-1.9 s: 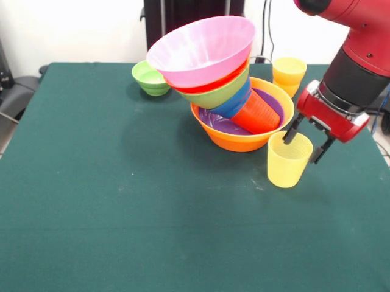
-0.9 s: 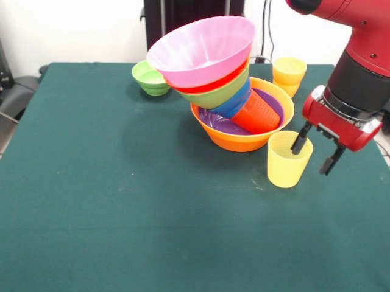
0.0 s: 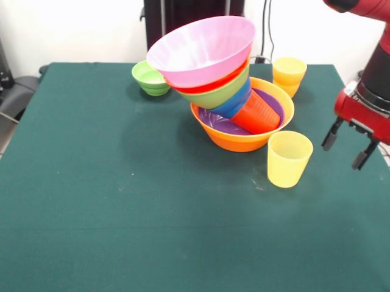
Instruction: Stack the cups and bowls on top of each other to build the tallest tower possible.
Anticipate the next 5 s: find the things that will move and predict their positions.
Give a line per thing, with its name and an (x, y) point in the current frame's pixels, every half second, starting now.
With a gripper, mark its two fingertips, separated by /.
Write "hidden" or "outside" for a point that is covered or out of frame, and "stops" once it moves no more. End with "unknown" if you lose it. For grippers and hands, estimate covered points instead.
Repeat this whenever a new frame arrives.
gripper: (354, 168)/(332, 153) (347, 164)/(326, 150) (321, 166)/(304, 151) (310, 167)/(293, 152) (321, 167)/(304, 153) (346, 165)/(327, 151) (350, 163)/(330, 148) (348, 163)/(329, 148) (335, 163)/(316, 147) (304, 154)/(286, 137) (298, 153)/(281, 137)

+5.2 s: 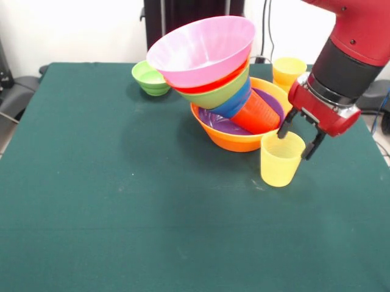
pale yellow plastic cup: (282, 158) (282, 158) (282, 158) (282, 158) (283, 157) (285, 157) (287, 155) (293, 140) (310, 103) (330, 55) (333, 6)
gripper: (300, 155)/(283, 139) (308, 170)/(289, 155) (312, 168)/(293, 154) (310, 165)/(292, 151) (304, 166)/(287, 152) (309, 172)/(291, 159) (303, 174)/(299, 172) (303, 168)/(303, 168) (322, 130)/(322, 130) (351, 82)/(351, 82) (353, 2)/(353, 2)

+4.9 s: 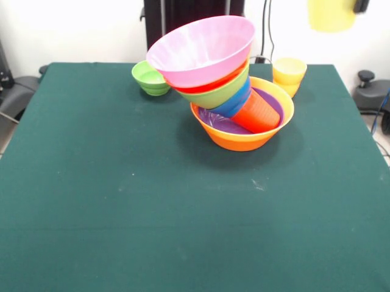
pale yellow plastic cup: (333, 6) hidden hidden (231, 1) (218, 5) (224, 10) (224, 13) (213, 15) (213, 19) (182, 59) (175, 68)
gripper: (355, 12)/(355, 12) outside outside outside (232, 12)/(232, 12) (240, 21)/(240, 21) (240, 26)/(240, 26) (229, 28)/(229, 28) (228, 33)/(227, 33) (244, 40)/(225, 31) (252, 36)/(233, 28)

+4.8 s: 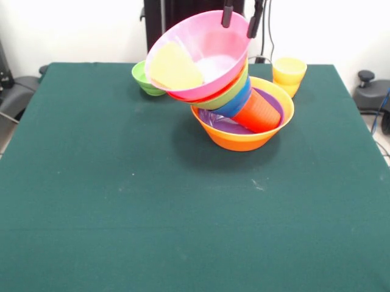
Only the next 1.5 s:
gripper: (249, 38)/(230, 30) (254, 33)/(235, 26) (259, 13)/(239, 6) outside

